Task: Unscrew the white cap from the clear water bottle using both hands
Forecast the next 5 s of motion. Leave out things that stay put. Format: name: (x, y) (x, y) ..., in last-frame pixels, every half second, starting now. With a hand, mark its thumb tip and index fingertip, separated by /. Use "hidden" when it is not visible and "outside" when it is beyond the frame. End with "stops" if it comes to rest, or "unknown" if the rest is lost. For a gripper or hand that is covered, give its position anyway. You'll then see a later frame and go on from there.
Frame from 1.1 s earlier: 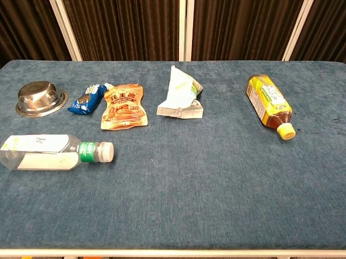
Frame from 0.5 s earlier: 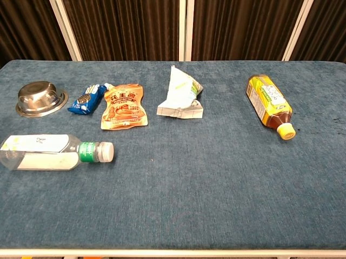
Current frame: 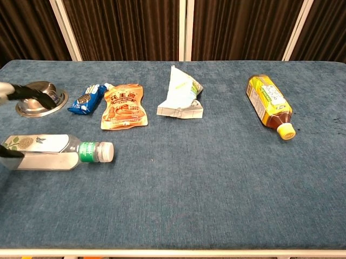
clear water bottle: (52, 153) (53, 153) (68, 132) (120, 90) (166, 77) stops
white bottle cap: (108, 152) (108, 152) (120, 116) (173, 50) (225, 30) (223, 27) (224, 30) (224, 29) (224, 32) (224, 30) (225, 28)
left robot hand: (24, 155)/(56, 106) (43, 173)/(66, 130) (68, 151)/(75, 111) (121, 114)/(120, 63) (166, 101)/(161, 44) (167, 97)/(162, 44) (168, 98)/(164, 46) stops
right robot hand: outside outside outside outside (269, 53)/(235, 5) (260, 65)/(217, 15) (257, 64)/(214, 14) (258, 60)/(217, 13) (257, 63)/(215, 16) (259, 64)/(218, 15) (258, 64)/(219, 15)

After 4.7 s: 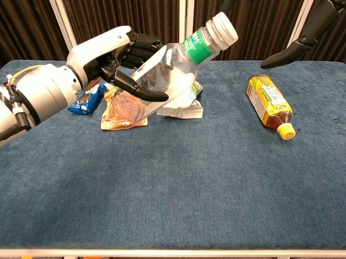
clear water bottle: (166, 76) (167, 75) (168, 73) (170, 73) (170, 74) (167, 73) (165, 74) (133, 73) (83, 84) (66, 101) (71, 116)
white bottle cap: (224, 29) (226, 27) (230, 22) (231, 22) (232, 23) (229, 19) (228, 12) (247, 7) (269, 42) (260, 98) (237, 143)
left robot hand: (168, 98)/(164, 46) (169, 97)/(166, 46) (171, 95)/(167, 43) (172, 96)/(168, 43) (172, 97)/(168, 44) (171, 95)/(165, 42) (168, 95)/(162, 43) (139, 92)/(128, 47) (93, 101)/(74, 65) (77, 117)/(60, 82) (79, 131)/(71, 95)
right robot hand: (261, 66)/(222, 15) (256, 62)/(217, 15) (245, 45)/(216, 12) (239, 34)/(216, 12) (237, 37)/(217, 13) (235, 30)/(217, 4) (234, 21)/(218, 0) (252, 12)/(237, 0) (275, 49)/(258, 32) (269, 104)/(250, 85) (256, 133)/(236, 111)

